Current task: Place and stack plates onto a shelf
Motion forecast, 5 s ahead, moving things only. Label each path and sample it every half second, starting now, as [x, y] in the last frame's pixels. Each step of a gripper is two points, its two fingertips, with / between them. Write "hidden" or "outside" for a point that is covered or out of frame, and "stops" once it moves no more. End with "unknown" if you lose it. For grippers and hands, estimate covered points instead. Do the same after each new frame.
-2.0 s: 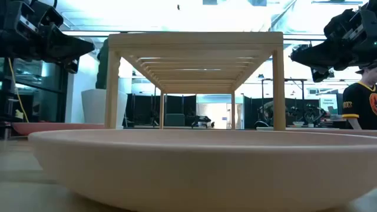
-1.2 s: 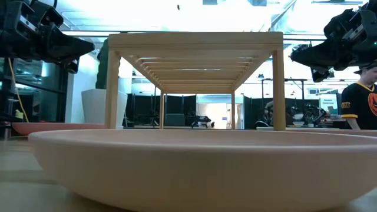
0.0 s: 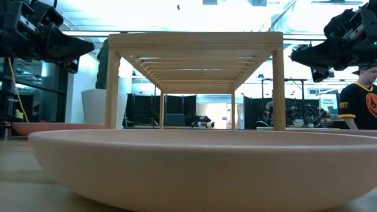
light gray plate: [296, 131] [296, 131] [296, 131] [296, 131] [296, 131] [293, 131] [288, 124] [283, 113] [278, 95] hidden hidden
robot's right gripper: [293, 58]/[293, 58] [293, 58]/[293, 58] [293, 55]/[293, 55] [283, 54]/[283, 55] [311, 114]/[324, 116] [313, 125]/[324, 127] [319, 134]/[326, 135] [316, 122]/[317, 122] [304, 72]/[304, 72] [240, 47]/[240, 47] [215, 66]/[215, 66]

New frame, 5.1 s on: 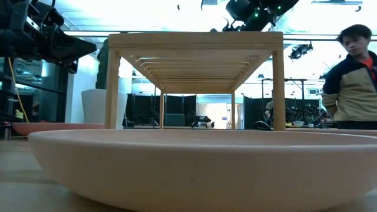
red plate: [61, 129] [61, 129] [61, 129] [61, 129] [61, 129] [61, 129] [61, 129] [64, 120] [73, 61] [155, 6] [179, 20]
robot's left gripper: [96, 49]/[96, 49] [96, 49]/[96, 49] [96, 49]/[96, 49] [96, 49]/[96, 49] [96, 54]/[93, 47] [79, 118]/[79, 115] [76, 131]/[78, 133] [76, 117]/[76, 117] [87, 51]/[87, 51] outside [171, 26]/[171, 26]
robot's right gripper: [217, 68]/[217, 68] [219, 70]/[220, 70] [217, 67]/[223, 70] [251, 58]/[257, 60] [264, 49]/[269, 56] [263, 48]/[267, 54] [262, 49]/[267, 55] [262, 49]/[267, 55] [265, 53]/[269, 59] stops

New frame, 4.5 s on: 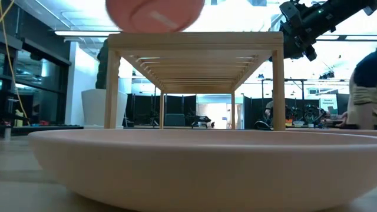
red plate: [155, 6] [179, 20] [198, 33] [198, 35] stops
robot's left gripper: outside [171, 26]/[171, 26] [178, 32]/[177, 33] [182, 30]/[176, 33] outside outside [123, 6]/outside stops
robot's right gripper: [265, 53]/[269, 59] [265, 53]/[269, 59] [265, 53]/[269, 59] [265, 53]/[269, 59] [264, 52]/[268, 58] [277, 67]/[282, 74] [352, 103]/[362, 108] outside [368, 123]/outside outside [374, 141]/outside

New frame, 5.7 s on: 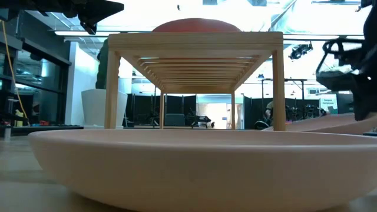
pale pink plate: [324, 127] [303, 96] [278, 65] [245, 32] [225, 19] [215, 24] [204, 29] [198, 30] [193, 29] stops
robot's right gripper: [360, 119]/[360, 119] [340, 75]/[340, 75] [309, 58]/[309, 58] [286, 22]/[286, 22] [244, 9]/[244, 9] [231, 20]/[231, 20] [228, 21]/[228, 21] [223, 18]/[227, 21] [232, 23]/[240, 28] [292, 46]/[300, 49] outside

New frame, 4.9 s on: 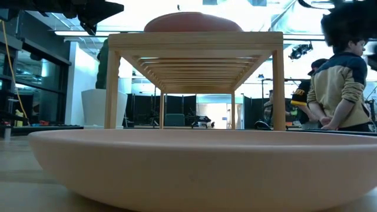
robot's right gripper: outside outside outside outside outside outside outside outside [222, 49]/[222, 49] [224, 60]/[224, 60] [225, 62]/[225, 62]

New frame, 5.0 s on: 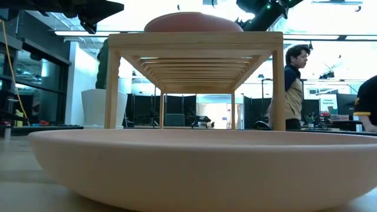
robot's left gripper: [123, 6]/outside [123, 6]/outside [123, 7]/outside [123, 9]/outside [123, 10]/outside [67, 43]/[45, 24] [24, 103]/[19, 98] [11, 113]/outside outside outside outside
robot's right gripper: [225, 62]/[225, 62] [223, 60]/[226, 62] [228, 55]/[234, 60] [258, 42]/[262, 51] [259, 24]/[259, 36] [258, 30]/[259, 42] [255, 44]/[256, 54] stops

